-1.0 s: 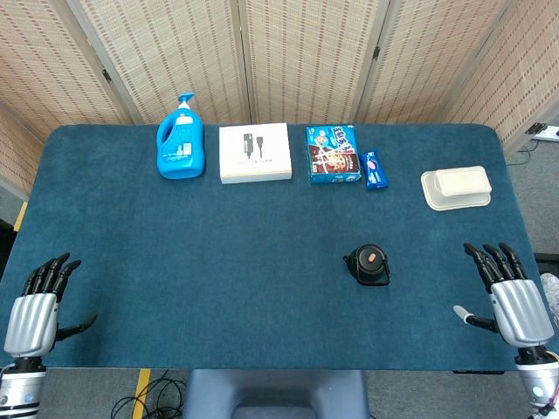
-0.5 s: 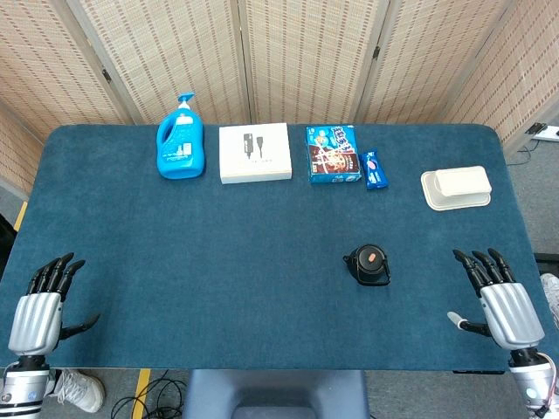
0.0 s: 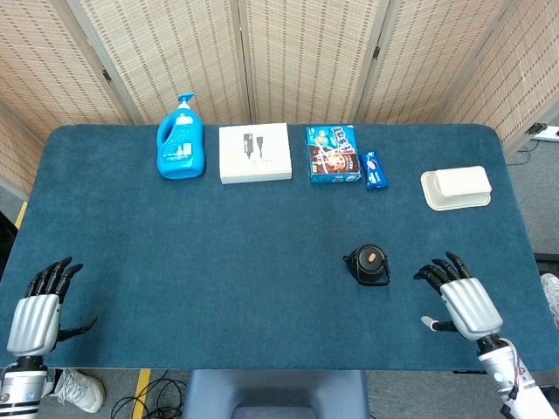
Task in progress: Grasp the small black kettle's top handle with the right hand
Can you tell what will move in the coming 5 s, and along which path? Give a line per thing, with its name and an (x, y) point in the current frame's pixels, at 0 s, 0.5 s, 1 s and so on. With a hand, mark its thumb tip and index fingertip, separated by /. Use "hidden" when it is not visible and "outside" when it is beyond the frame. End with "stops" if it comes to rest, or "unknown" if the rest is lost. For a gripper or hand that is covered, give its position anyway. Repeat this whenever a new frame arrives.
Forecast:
small black kettle: (368, 264) (368, 264) (368, 264) (364, 253) stops
left robot hand: (97, 318)/(83, 264) (94, 320)/(79, 268) (93, 321)/(79, 268) (91, 321)/(78, 268) (91, 322)/(76, 269) (90, 322)/(75, 269) (87, 324)/(72, 271) (87, 324)/(73, 272) (87, 325)/(72, 273) stops
right robot hand: (422, 319)/(414, 277) (390, 307)/(377, 260) (388, 288)/(369, 234) (386, 271)/(369, 216) (390, 265)/(375, 210) (390, 286)/(372, 234) (380, 288)/(369, 247) (378, 289)/(368, 250) (378, 291)/(368, 252) (379, 295)/(368, 257) (378, 295)/(368, 259)

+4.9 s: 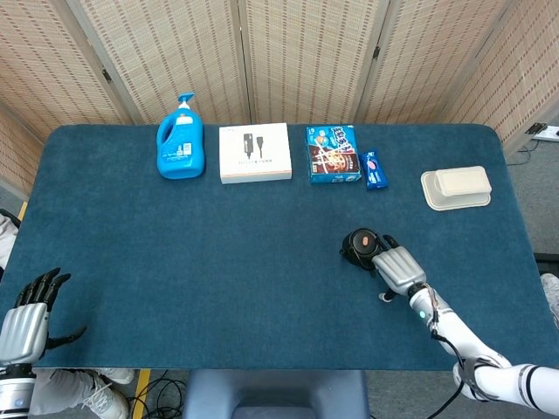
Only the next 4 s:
small black kettle: (362, 249) (362, 250) (363, 259) (368, 269) (373, 279) (378, 283) (381, 282) (382, 277) (378, 271)
left robot hand: (86, 326)/(71, 275) (83, 328)/(67, 277) (82, 329)/(65, 278) (84, 328)/(68, 278) (87, 328)/(72, 278) (92, 316)/(75, 276) (91, 311)/(76, 275) stops
right robot hand: (380, 296)/(369, 259) (373, 293)/(365, 260) (369, 287)/(362, 258) (370, 284)/(368, 259) (375, 288)/(374, 267) (372, 294)/(379, 271) (370, 292)/(381, 272) (371, 273)/(383, 269) (367, 268)/(377, 266)

